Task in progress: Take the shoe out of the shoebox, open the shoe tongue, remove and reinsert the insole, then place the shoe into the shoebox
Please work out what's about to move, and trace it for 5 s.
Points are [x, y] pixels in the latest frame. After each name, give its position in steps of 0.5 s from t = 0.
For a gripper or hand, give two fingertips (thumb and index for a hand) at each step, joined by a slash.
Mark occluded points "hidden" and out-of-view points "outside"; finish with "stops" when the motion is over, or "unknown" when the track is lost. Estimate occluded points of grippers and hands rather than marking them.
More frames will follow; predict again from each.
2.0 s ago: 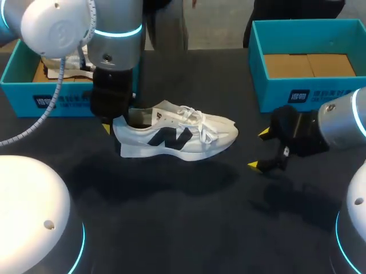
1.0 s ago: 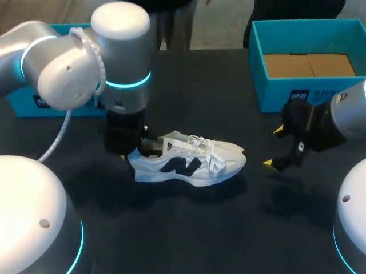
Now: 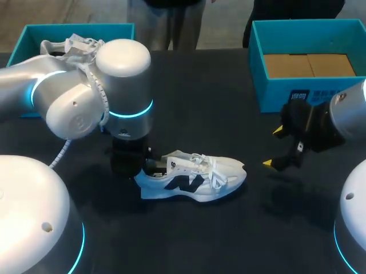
white sneaker with black logo: [190, 177] [191, 180] [191, 180] [191, 180] [191, 180] [191, 180] [192, 182] stops
human hand: outside outside outside outside outside outside outside [176, 156]/[156, 180] [213, 86]/[199, 102] outside outside
robot's left gripper: [138, 176]/[132, 175] [142, 179]/[133, 177] [155, 170]/[125, 171] [145, 155]/[115, 168] [136, 157]/[107, 172] [128, 150]/[103, 172] [117, 143]/[99, 170] [106, 153]/[94, 180] [104, 155]/[94, 182] [97, 158]/[93, 184] [97, 159]/[93, 185]

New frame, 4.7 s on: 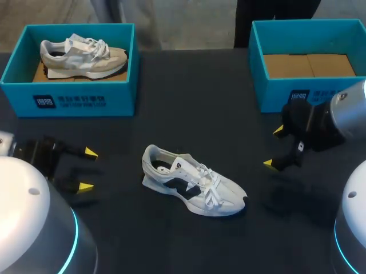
robot's left gripper: [96, 159]/[93, 186] [97, 158]/[93, 185] [97, 158]/[93, 185] [109, 153]/[103, 179] [125, 151]/[116, 176] [136, 148]/[125, 172] [145, 146]/[134, 169] [144, 143]/[132, 166] [148, 145]/[135, 168] [156, 148]/[142, 170] [163, 152]/[149, 175]

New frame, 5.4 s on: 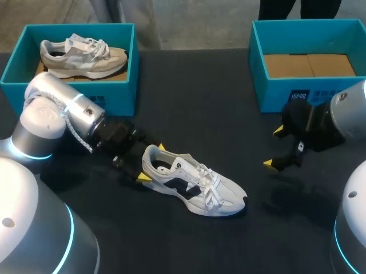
white sneaker with black logo: [193, 183] [193, 183] [189, 178] [185, 174] [181, 170] [184, 171] [186, 172] stops
black insole: [193, 186] [193, 186] [189, 182] [185, 177] [181, 173] [184, 174] [187, 175] stops
robot's left gripper: [165, 157]/[151, 179] [166, 160]/[152, 182] [166, 161]/[154, 180] [158, 160]/[149, 180] [148, 156]/[144, 177] [148, 163]/[147, 184] [152, 166]/[152, 187] stops
robot's right gripper: [268, 164]/[276, 138] [268, 164]/[276, 138] [268, 164]/[276, 138] [268, 164]/[276, 138] [268, 164]/[276, 138] [268, 164]/[276, 138] [268, 164]/[276, 138] [267, 162]/[277, 136] [246, 145]/[269, 129] [209, 144]/[237, 131] [185, 150]/[215, 136]

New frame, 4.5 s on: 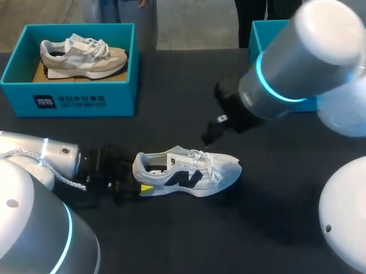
robot's right gripper: [209, 144]/[237, 131] [185, 150]/[215, 136] [182, 151]/[212, 137] [178, 148]/[212, 144] [163, 150]/[196, 144] [155, 154]/[187, 146] [158, 158]/[188, 149] [167, 167]/[196, 159] [176, 167]/[205, 158] [187, 159]/[200, 155] [201, 152]/[202, 152]

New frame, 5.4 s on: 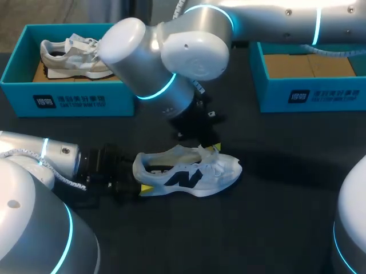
robot's right gripper: [217, 149]/[218, 149] [227, 155]/[228, 154] [224, 164]/[242, 157] [213, 156]/[241, 144] [192, 147]/[220, 131] [162, 143]/[182, 120] [149, 139]/[151, 133] [160, 138]/[160, 137] [171, 152]/[171, 152] [174, 161]/[174, 161] [178, 168]/[178, 168]

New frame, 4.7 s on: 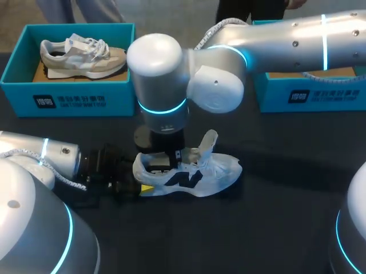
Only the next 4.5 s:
black insole: [187, 175] [187, 175] [187, 175] [187, 175] [187, 175] [187, 175] [187, 175] [188, 173] [188, 170] [190, 166]
robot's right gripper: [176, 165]/[176, 165] [179, 170]/[178, 163] [179, 178]/[177, 158] [179, 182]/[177, 164] [180, 178]/[179, 169] [180, 172]/[180, 171] [180, 175]/[180, 175] [184, 169]/[184, 169] [188, 162]/[188, 162] [190, 159]/[190, 159]

